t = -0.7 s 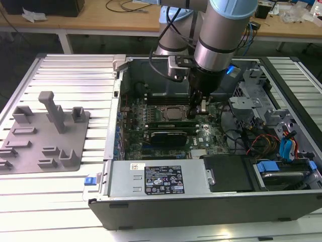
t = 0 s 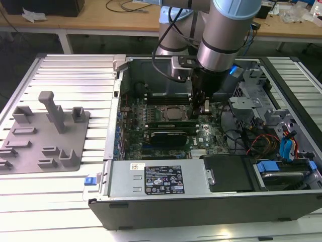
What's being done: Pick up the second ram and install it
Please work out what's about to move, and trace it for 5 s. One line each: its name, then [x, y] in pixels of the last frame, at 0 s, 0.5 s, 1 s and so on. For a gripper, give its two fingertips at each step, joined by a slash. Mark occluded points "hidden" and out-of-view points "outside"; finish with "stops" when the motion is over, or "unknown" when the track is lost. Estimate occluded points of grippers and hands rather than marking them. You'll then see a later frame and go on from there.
gripper: [191, 123]/[191, 123] [192, 124]/[192, 124] [192, 125]/[192, 125] [191, 126]/[191, 126] [191, 127]/[191, 127] [191, 128]/[191, 128] [192, 125]/[192, 125] [192, 124]/[192, 124] [188, 124]/[188, 124] [181, 124]/[181, 124] [175, 124]/[175, 124]

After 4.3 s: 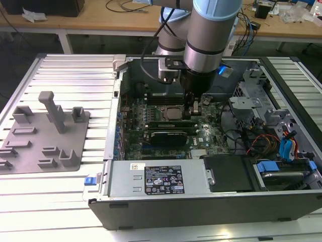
gripper: [183, 124]/[183, 124] [178, 124]/[178, 124] [171, 124]/[171, 124] [166, 124]/[166, 124] [163, 124]/[163, 124] [163, 125]/[163, 125] [163, 125]/[163, 125] [162, 127]/[162, 127] stops

